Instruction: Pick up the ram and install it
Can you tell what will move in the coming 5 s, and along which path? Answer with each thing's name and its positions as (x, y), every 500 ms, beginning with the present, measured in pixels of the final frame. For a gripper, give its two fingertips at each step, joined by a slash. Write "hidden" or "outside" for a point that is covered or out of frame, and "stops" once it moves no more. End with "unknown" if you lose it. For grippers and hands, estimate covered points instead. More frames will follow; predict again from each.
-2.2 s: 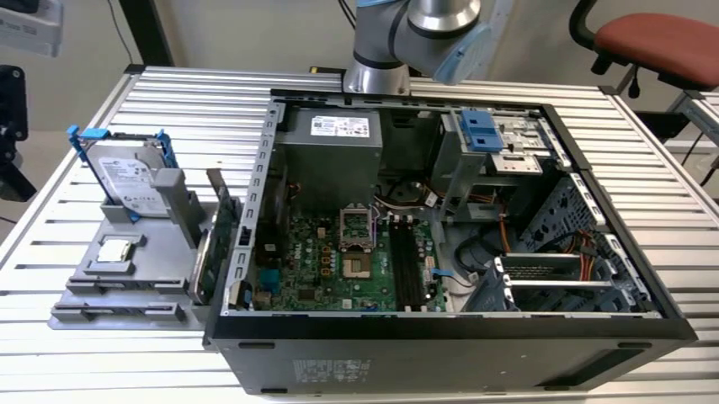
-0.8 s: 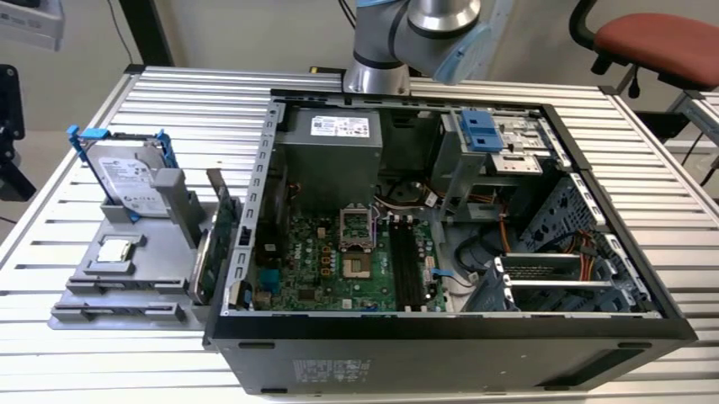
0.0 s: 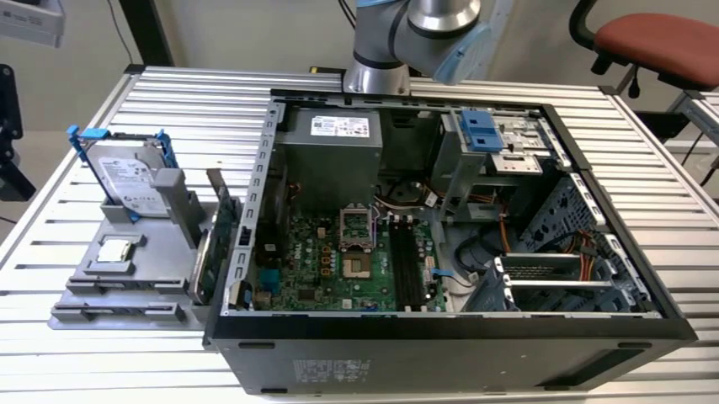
gripper: (24, 199)/(24, 199) (23, 199)/(23, 199) (24, 199)/(24, 199) (37, 154)/outside (37, 154)/outside (37, 154)/outside (40, 156)/outside (42, 160)/outside (45, 164)/outside (47, 165)/(1, 241) (49, 167)/(5, 243)

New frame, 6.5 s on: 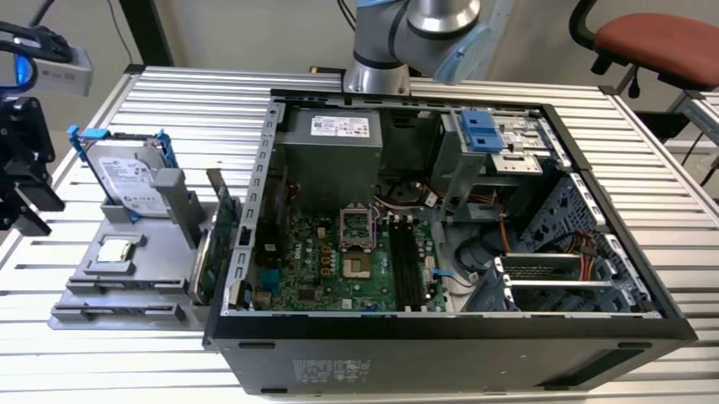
gripper: (62, 183)/(21, 257) (64, 185)/(23, 259) (67, 188)/(26, 262) (71, 193)/(32, 266) (75, 198)/(37, 271) (79, 204)/(42, 275) (83, 209)/(47, 280) (87, 214)/(52, 285) (90, 219)/(57, 289) (94, 225)/(62, 294) (97, 230)/(66, 300)

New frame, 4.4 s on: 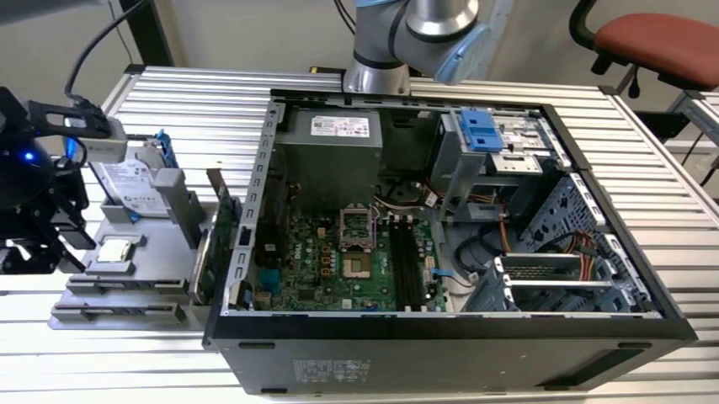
gripper: (93, 224)/(61, 294) (97, 229)/(66, 299) (99, 236)/(69, 306) (101, 244)/(71, 314) (103, 252)/(73, 322) (105, 258)/(77, 328) (108, 262)/(80, 332) (112, 266)/(85, 335) (115, 269)/(88, 337) stops

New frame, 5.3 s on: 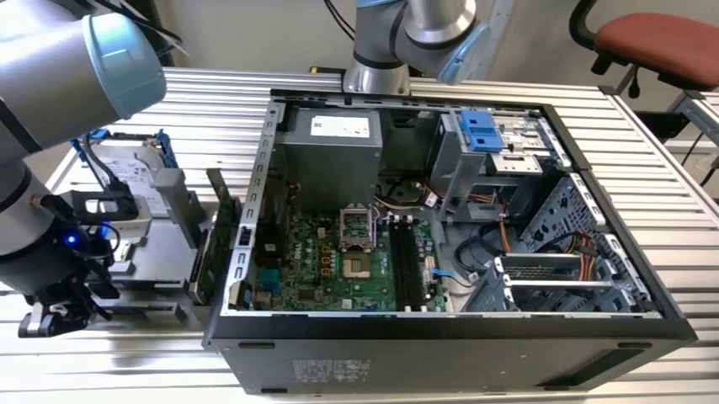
gripper: (116, 273)/(90, 341) (116, 273)/(90, 341) (116, 274)/(90, 341) (116, 274)/(90, 341) (109, 310)/(109, 310) (109, 310)/(109, 310) (109, 310)/(109, 310) (108, 310)/(108, 310) (108, 309)/(108, 309) (105, 306)/(105, 306) (101, 303)/(101, 303)

